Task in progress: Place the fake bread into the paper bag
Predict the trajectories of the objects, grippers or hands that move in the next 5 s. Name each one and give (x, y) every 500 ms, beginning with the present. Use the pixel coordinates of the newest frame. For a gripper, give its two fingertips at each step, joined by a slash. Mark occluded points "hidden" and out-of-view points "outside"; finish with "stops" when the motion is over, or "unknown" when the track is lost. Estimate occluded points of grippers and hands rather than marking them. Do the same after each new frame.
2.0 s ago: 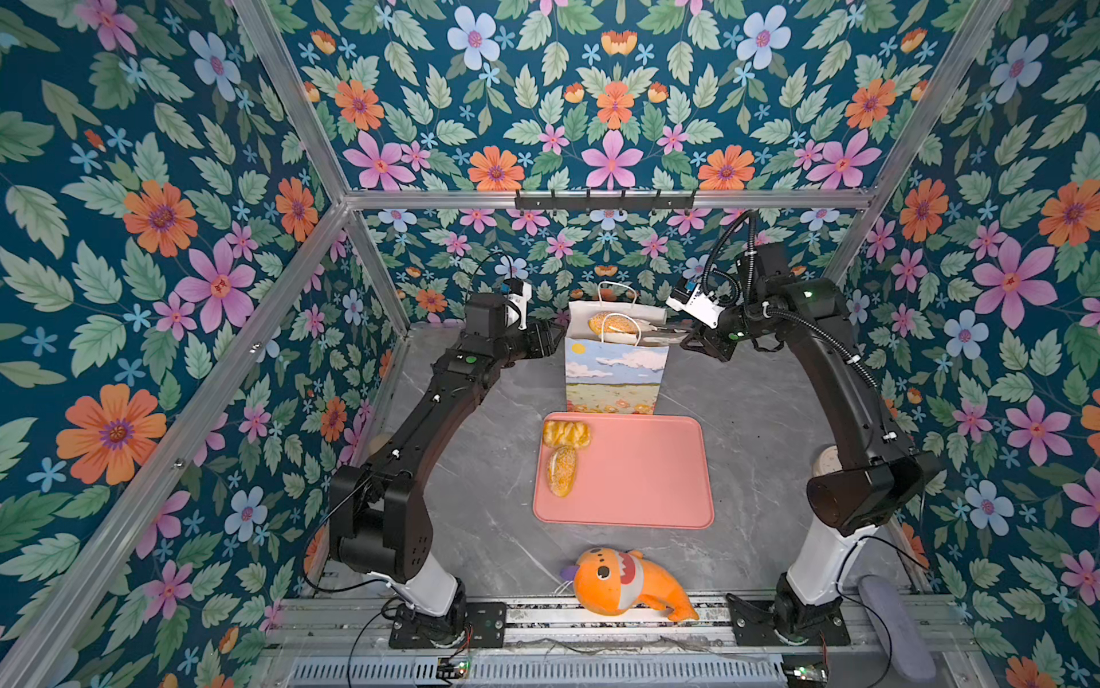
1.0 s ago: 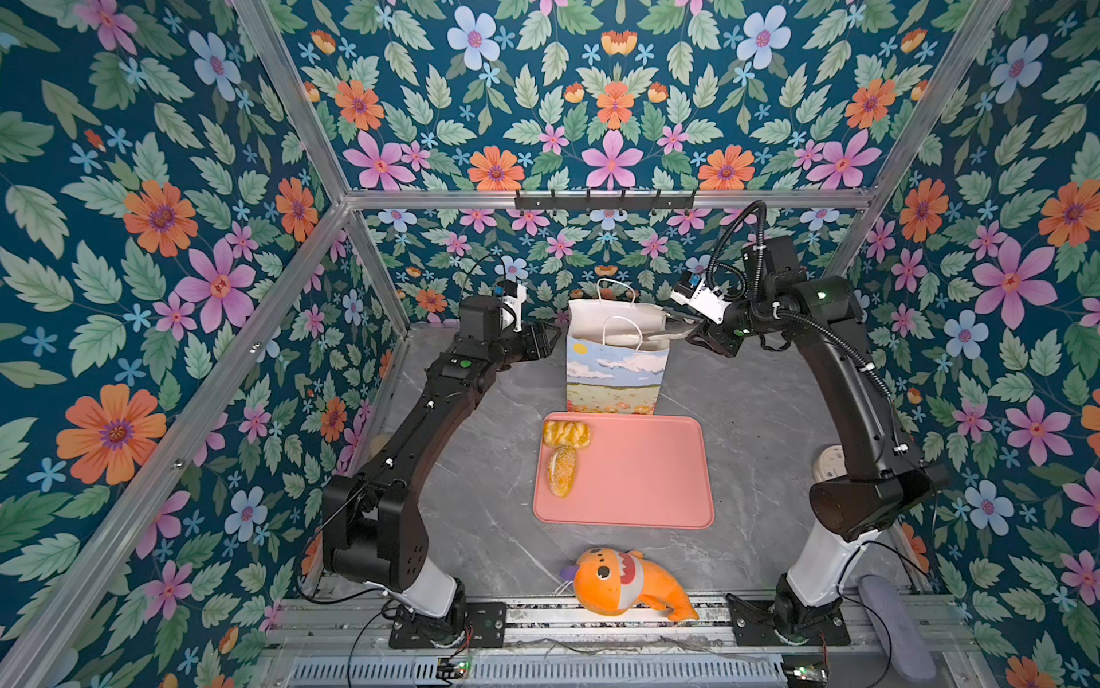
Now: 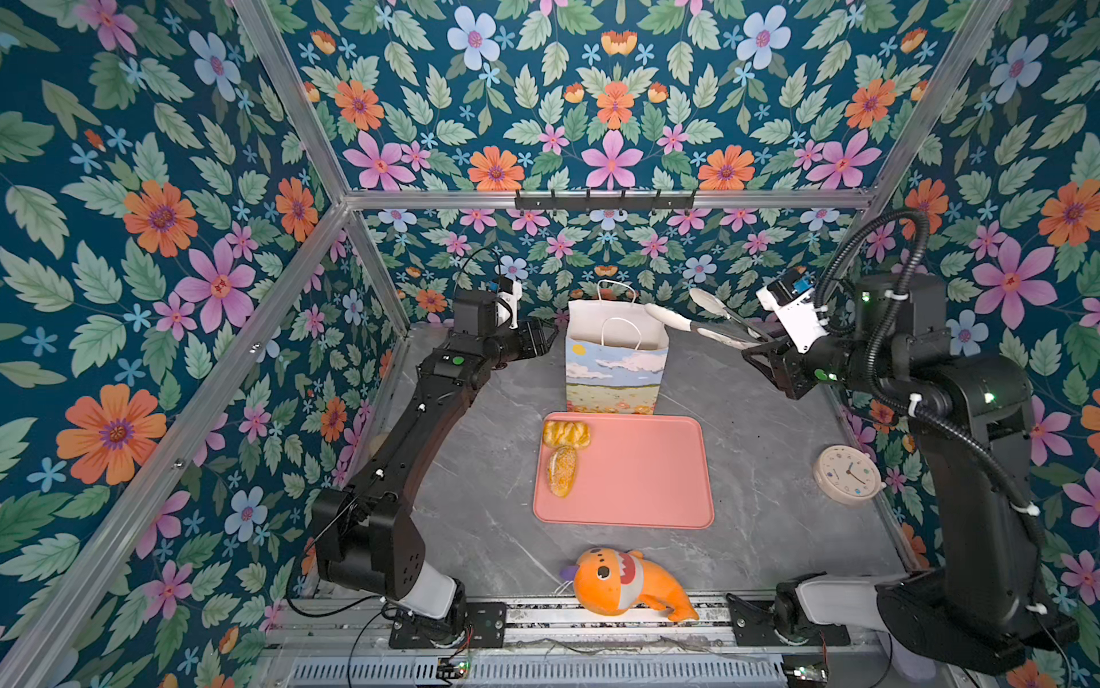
metal tongs with white tips: (708, 320) (663, 402) (627, 450) (607, 459) (589, 463) hidden hidden hidden (548, 501) (552, 504) (561, 510)
robot's left gripper: (537, 333)/(557, 329) (530, 367)/(550, 363) (524, 397)/(543, 392) (522, 405)/(542, 400) (518, 405)/(538, 401) (495, 411)/(518, 405) (478, 420)/(502, 412) (477, 425)/(502, 417) (486, 427)/(509, 420) (519, 438)/(537, 437) (535, 464)/(557, 470)
robot's right gripper: (745, 352)/(762, 340) (711, 432)/(724, 419) (650, 477)/(662, 466) (625, 480)/(640, 472) (605, 487)/(622, 479) (584, 499)/(603, 490) (574, 500)/(591, 492) (572, 496)/(588, 488) (575, 492)/(589, 486) (578, 492)/(591, 486) (592, 496)/(605, 489)

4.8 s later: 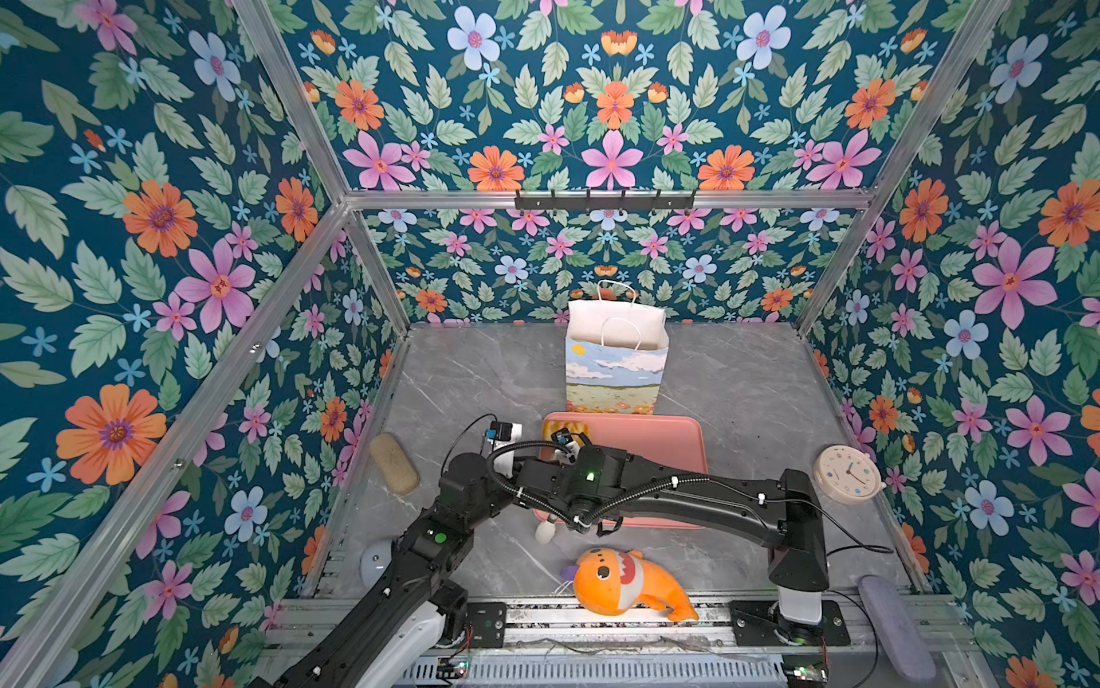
metal tongs with white tips: (555, 507) (571, 514) (580, 515) (589, 515) (597, 509) (606, 493) (615, 486) stops
robot's left gripper: (537, 458)/(557, 463) (536, 472)/(557, 481) (558, 492)/(579, 507) (578, 500)/(597, 520) (582, 499)/(597, 513) (589, 502)/(595, 508) (595, 503)/(599, 508) (599, 504)/(603, 508) (607, 506)/(610, 511) (620, 509)/(622, 513) (624, 507)/(627, 512)
robot's right gripper: (585, 494)/(599, 488) (595, 495)/(609, 489) (603, 497)/(617, 491) (610, 494)/(624, 488) (618, 491)/(632, 485) (634, 490)/(650, 485) (638, 491)/(655, 478) (626, 494)/(638, 464) (626, 498)/(628, 463) stops

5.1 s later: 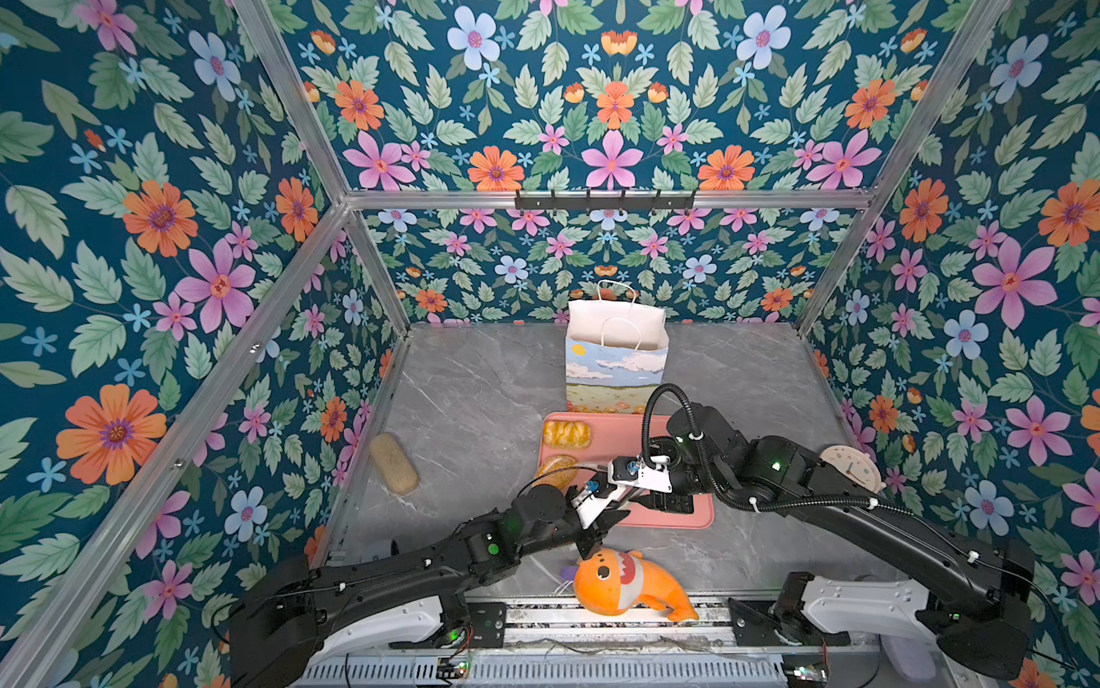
metal tongs with white tips: (617, 488) (618, 488) (622, 485) (626, 475) (631, 478) (636, 489) (637, 484) stops
robot's left gripper: (625, 506)/(628, 510) (628, 503)/(630, 507) (623, 494)/(632, 511) (617, 480)/(630, 506) (596, 459)/(616, 493) (611, 468)/(621, 494) (613, 472)/(622, 505) (622, 483)/(624, 491) (626, 482)/(626, 488) stops
robot's right gripper: (631, 498)/(630, 470) (635, 494)/(635, 467) (637, 491)/(637, 480) (651, 471)/(652, 460) (658, 476)/(660, 466) (664, 490)/(664, 478) (663, 481)/(664, 470) (664, 482)/(665, 471) (661, 481)/(665, 453) (677, 480)/(682, 444) (671, 489)/(673, 457)

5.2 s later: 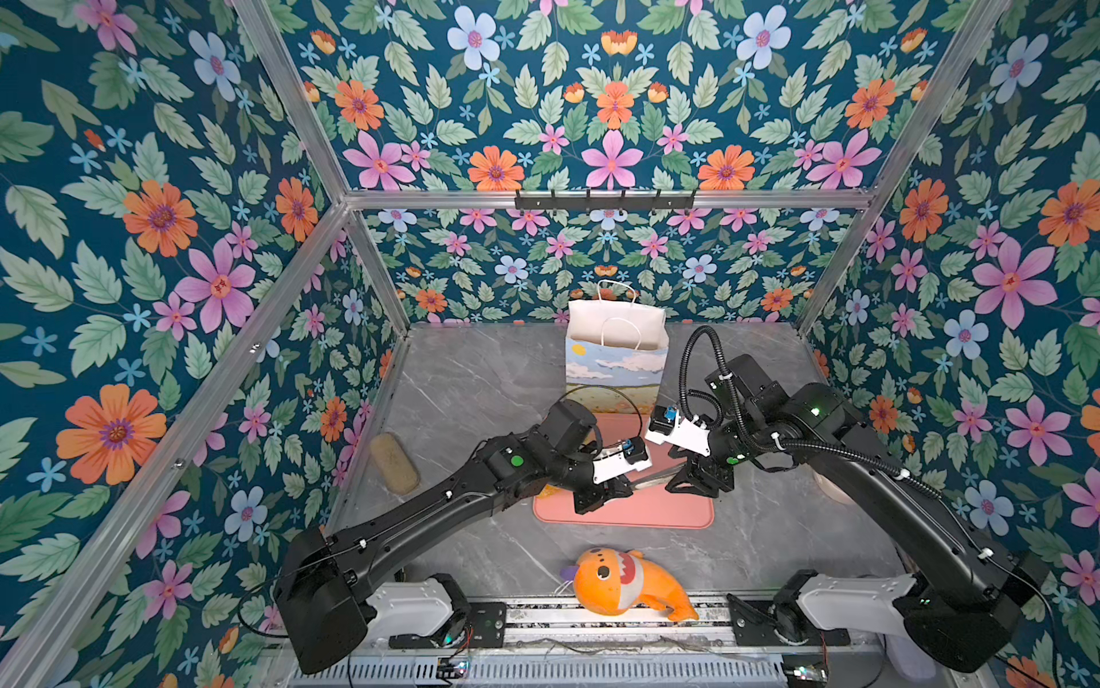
oval bread loaf: (553, 480) (553, 480) (553, 480) (553, 480) (553, 480) (554, 478) (555, 476) (555, 476) (555, 476) (562, 468) (623, 430)
metal tongs with white tips: (641, 478) (638, 480) (638, 482) (637, 479) (626, 472) (603, 466) (587, 465) (581, 466) (579, 465) (592, 460) (657, 433)
robot's left gripper: (630, 488)/(631, 494) (631, 489)/(632, 495) (631, 489)/(631, 495) (630, 482)/(632, 493) (585, 433)/(604, 466) (523, 417)/(551, 429) (526, 418)/(550, 429) (529, 415)/(550, 425) (531, 414)/(550, 424) (528, 410)/(549, 420) (533, 372)/(558, 380)
robot's right gripper: (668, 489)/(671, 457) (665, 484)/(668, 459) (666, 488)/(669, 464) (669, 486)/(670, 476) (661, 476)/(664, 467) (637, 472)/(639, 456) (623, 461)/(622, 438) (617, 461)/(614, 439) (611, 459)/(607, 439) (619, 456)/(617, 440) (678, 443)/(683, 428)

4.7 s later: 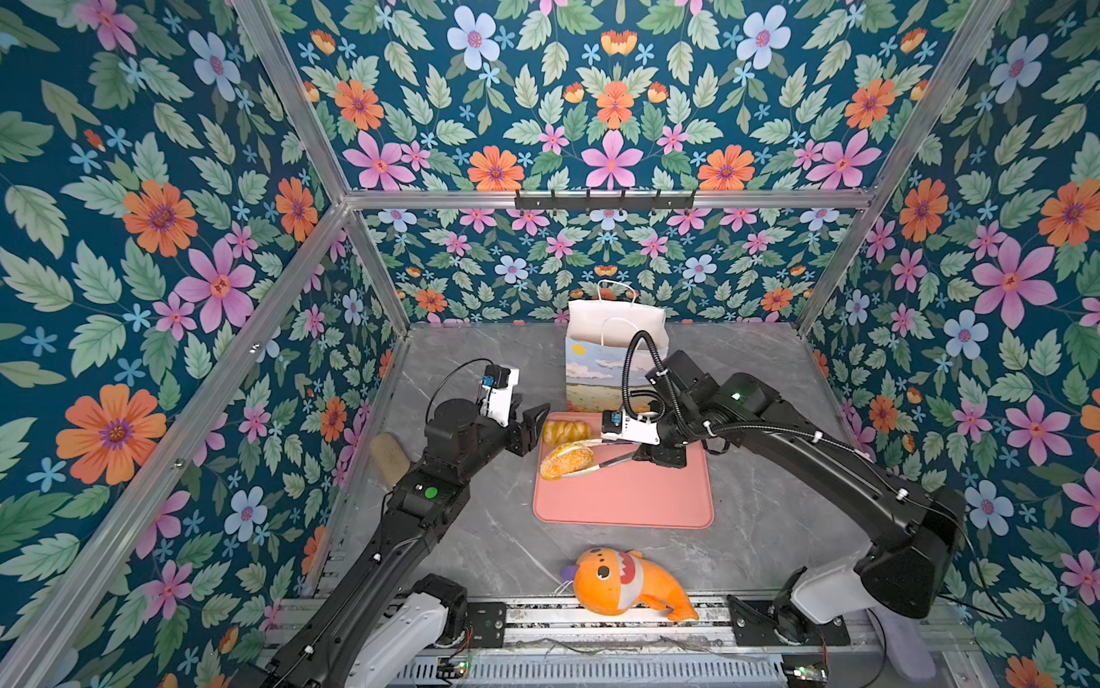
oval bread loaf: (567, 461) (660, 409) (696, 350) (676, 314) (646, 311) (631, 321) (624, 329) (626, 346) hidden hidden hidden
metal tongs with white tips: (605, 456) (693, 418) (726, 366) (709, 328) (680, 320) (664, 326) (653, 332) (653, 330) (698, 322) (684, 386) (638, 435)
robot's left gripper: (525, 397)/(549, 406) (542, 358)/(567, 366) (554, 340)/(578, 346) (553, 338)/(578, 343) (550, 342)/(575, 347) (551, 342)/(576, 348) (551, 346)/(576, 351) (553, 346)/(577, 351) (547, 342)/(573, 347) (533, 351)/(560, 356) (510, 375)/(539, 375)
robot's right gripper: (636, 457)/(636, 440) (719, 434)/(728, 421) (767, 384)/(779, 374) (751, 333)/(762, 323) (709, 332)/(717, 320) (694, 340)/(701, 328) (687, 341)/(694, 330) (687, 340)/(697, 324) (723, 342)/(737, 324) (733, 402)/(746, 382) (667, 455)/(673, 435)

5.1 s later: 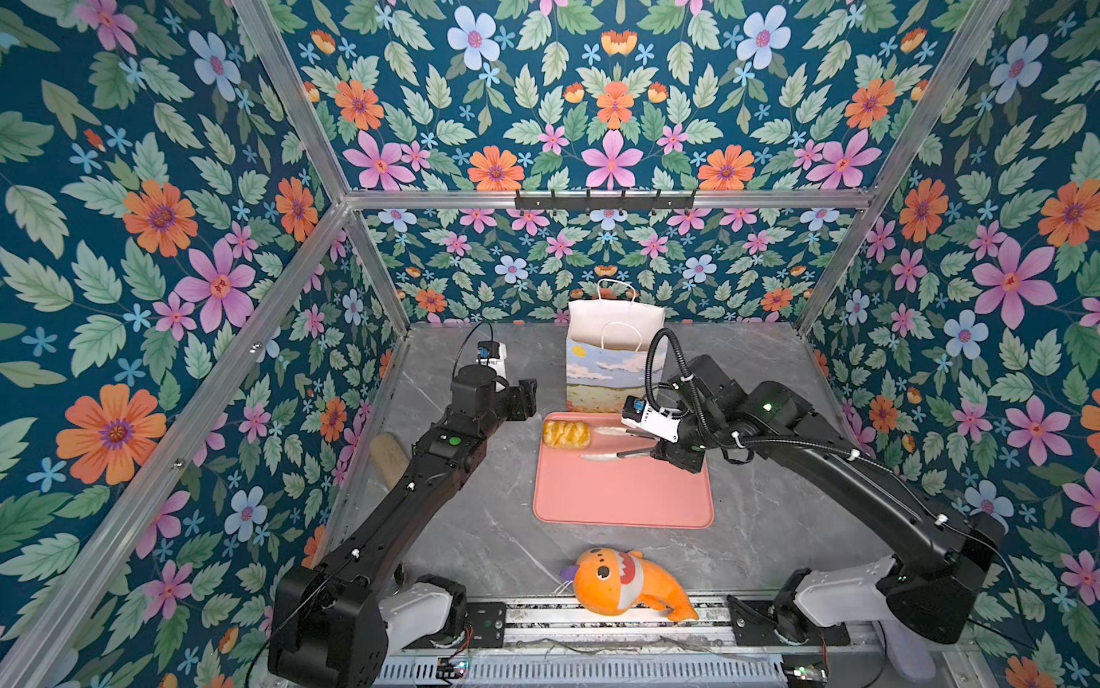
twisted bread roll: (566, 433) (566, 433) (566, 433) (566, 433) (566, 435) (574, 439) (584, 444) (636, 433) (699, 397) (705, 349) (686, 311)
metal tongs with white tips: (627, 444) (602, 439) (590, 436) (585, 434) (583, 433) (593, 439) (605, 445) (659, 442) (722, 415) (732, 368) (713, 329)
robot's left gripper: (506, 384)/(536, 383) (498, 396)/(529, 393) (500, 398)/(530, 396) (502, 401)/(532, 400) (504, 401)/(534, 400) (505, 401)/(534, 399) (510, 395)/(538, 394) (525, 360)/(548, 358) (534, 351)/(556, 349) (533, 342)/(556, 340) (533, 341)/(557, 338)
robot's right gripper: (654, 455)/(659, 437) (631, 449)/(637, 430) (623, 443)/(628, 423) (617, 440)/(621, 421) (613, 443)/(617, 425) (611, 442)/(614, 427) (633, 453)/(637, 439) (681, 471)/(687, 456) (745, 431)/(758, 421) (755, 384)/(768, 373) (745, 344)/(756, 332)

